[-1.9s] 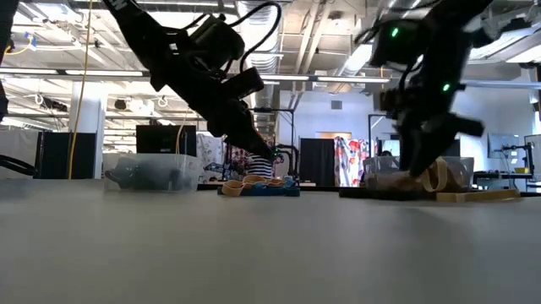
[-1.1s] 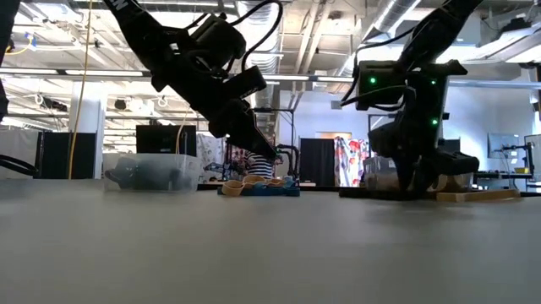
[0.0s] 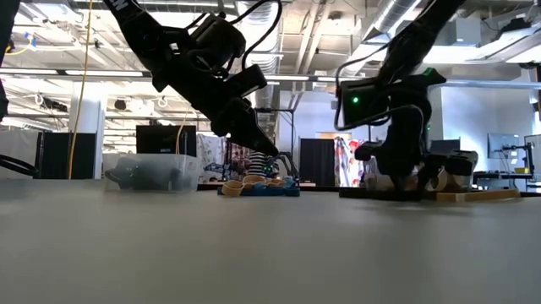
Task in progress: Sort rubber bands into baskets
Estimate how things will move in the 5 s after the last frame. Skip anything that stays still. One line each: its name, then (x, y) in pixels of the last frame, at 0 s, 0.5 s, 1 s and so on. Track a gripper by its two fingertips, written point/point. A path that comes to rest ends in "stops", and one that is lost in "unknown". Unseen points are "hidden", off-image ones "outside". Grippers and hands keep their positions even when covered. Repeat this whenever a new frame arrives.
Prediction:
black rubber band: (386, 193) (380, 193) (348, 164) (326, 153) (304, 142) (283, 129) (239, 114) (178, 128) (165, 154) (161, 165) (159, 171)
robot's left gripper: (277, 152)/(277, 154) (275, 154)/(275, 156) (269, 153)/(270, 158) (292, 124)/(293, 125) (297, 120)/(292, 113) (297, 118)/(297, 116) (264, 100)/(264, 100) (197, 103)/(197, 103) (177, 135)/(177, 135) (166, 161)/(167, 163) (174, 135)/(182, 140)
robot's right gripper: (424, 211)/(406, 207) (400, 198)/(399, 198) (357, 150)/(357, 149) (319, 122)/(318, 121) (314, 118)/(313, 118) (302, 112)/(301, 112) (329, 127)/(320, 122) (411, 168)/(393, 161) (468, 165)/(452, 159) (467, 161)/(456, 156) (445, 161)/(446, 157)

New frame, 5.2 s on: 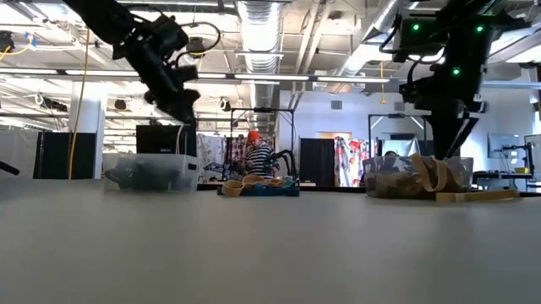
tan rubber band: (432, 173) (432, 173) (432, 173) (432, 173) (423, 161) (419, 155) (421, 167) (420, 178) stops
tan rubber band: (478, 196) (478, 196) (478, 196) (478, 196) (478, 196) (478, 196) (478, 196) (478, 196) (478, 196) (478, 196) (465, 193)
robot's left gripper: (186, 125)/(195, 128) (225, 103)/(229, 100) (245, 85)/(239, 78) (238, 84)/(224, 78) (238, 84)/(224, 79) (238, 83)/(225, 77) (237, 85)/(224, 79) (236, 88)/(222, 83) stops
robot's right gripper: (441, 160)/(449, 157) (450, 161)/(467, 158) (441, 179)/(459, 179) (422, 174)/(438, 175) (405, 153)/(406, 153) (400, 126)/(401, 126) (405, 138)/(415, 137) (405, 117)/(422, 115) (450, 154)/(472, 154) (440, 193)/(467, 190) (444, 205)/(460, 201)

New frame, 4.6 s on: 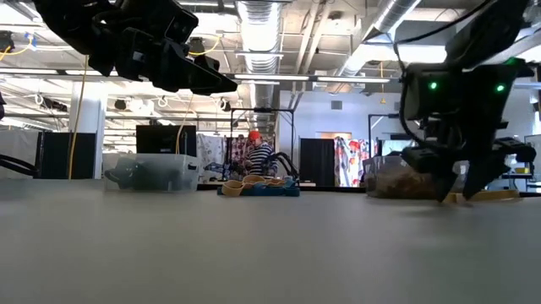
tan rubber band: (478, 196) (462, 192) (448, 187) (441, 178) (434, 170) (427, 164) (423, 172) stops
tan rubber band: (243, 185) (243, 185) (243, 185) (243, 185) (243, 185) (243, 185) (243, 185) (243, 185) (243, 185) (244, 185) (256, 131)
robot's left gripper: (236, 88)/(221, 84) (235, 89)/(220, 85) (235, 90)/(220, 86) (235, 91)/(220, 87) (234, 92)/(219, 88) (234, 101)/(223, 100) (240, 154)/(240, 156) (248, 191)/(253, 201) (238, 183)/(243, 194) (238, 194)/(240, 197) (264, 130)/(264, 130)
robot's right gripper: (439, 199)/(466, 196) (449, 204)/(455, 203) (413, 158)/(414, 158) (390, 95)/(390, 95) (417, 122)/(420, 122) (413, 124)/(430, 119) (381, 103)/(397, 100) (376, 91)/(392, 89) (376, 90)/(392, 88) (376, 90)/(392, 88) (359, 124)/(371, 114)

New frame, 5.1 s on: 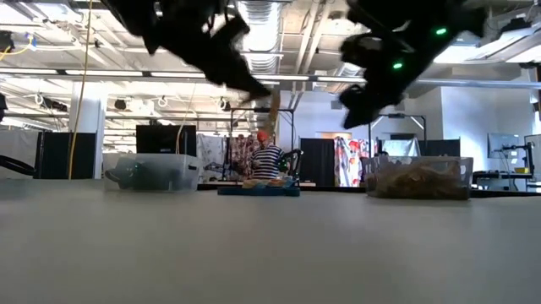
tan rubber band: (260, 117) (259, 104) (261, 104) (334, 114) (386, 134) (405, 149) (409, 160) (412, 171) (413, 175) stops
tan rubber band: (265, 183) (265, 183) (265, 183) (265, 183) (265, 183) (265, 183) (265, 183) (265, 183) (265, 183) (265, 183) (262, 171)
robot's left gripper: (270, 100)/(270, 100) (274, 69)/(274, 69) (273, 70)/(273, 70) (256, 110)/(252, 109) (252, 169)/(245, 170) (251, 178)/(243, 179) (246, 181)/(239, 183) (247, 146)/(245, 147) (249, 155)/(251, 160) (250, 178)/(250, 184) (247, 188)/(247, 189)
robot's right gripper: (345, 128)/(357, 117) (272, 102)/(285, 99) (274, 101)/(274, 101) (335, 100)/(335, 100) (403, 117)/(403, 116) (405, 154)/(407, 153) (418, 142)/(426, 136) (385, 115)/(400, 114) (330, 108)/(342, 109) (326, 103)/(338, 105) (326, 104)/(338, 105)

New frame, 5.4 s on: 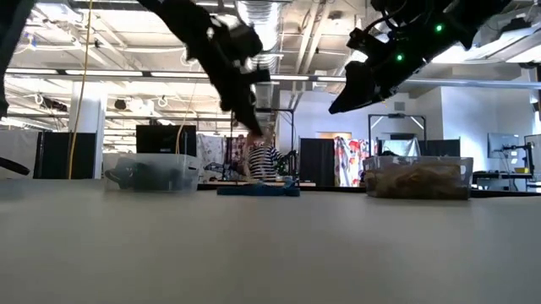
tan rubber band: (259, 155) (268, 137) (276, 118) (284, 116) (340, 114) (397, 126) (428, 154) (423, 166) (420, 172) stops
robot's left gripper: (260, 139)/(260, 139) (280, 81)/(280, 81) (283, 78)/(283, 78) (281, 79)/(281, 79) (261, 129)/(254, 126) (240, 171)/(229, 169) (239, 171)/(228, 169) (237, 172)/(226, 170) (253, 164)/(250, 167) (246, 158)/(247, 161) (233, 173)/(233, 175)
robot's right gripper: (329, 113)/(340, 111) (295, 97)/(307, 94) (273, 97)/(284, 96) (288, 105)/(288, 105) (340, 102)/(340, 102) (400, 109)/(400, 109) (411, 152)/(412, 151) (383, 140)/(393, 135) (325, 99)/(339, 98) (320, 137)/(332, 128) (313, 131)/(326, 124)

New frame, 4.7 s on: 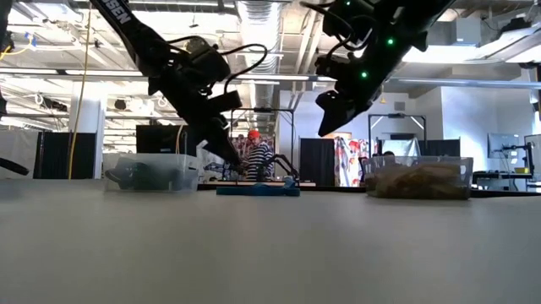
blue rubber band: (250, 191) (250, 191) (250, 191) (250, 191) (250, 191) (250, 191) (247, 188) (243, 185) (157, 121) (35, 47) hidden
robot's left gripper: (240, 162)/(240, 164) (232, 189)/(233, 192) (235, 200)/(235, 203) (239, 168)/(239, 168) (225, 100)/(225, 100) (225, 186)/(223, 189) (228, 195)/(227, 196) (216, 183)/(216, 183) (192, 86)/(192, 86) outside outside
robot's right gripper: (319, 136)/(331, 128) (311, 129)/(324, 122) (312, 130)/(324, 122) (311, 130)/(323, 122) (309, 127)/(321, 120) (308, 128)/(321, 121) (313, 132)/(324, 124) (312, 131)/(324, 124) (312, 131)/(324, 124) (309, 129)/(321, 123) (307, 126)/(319, 121)

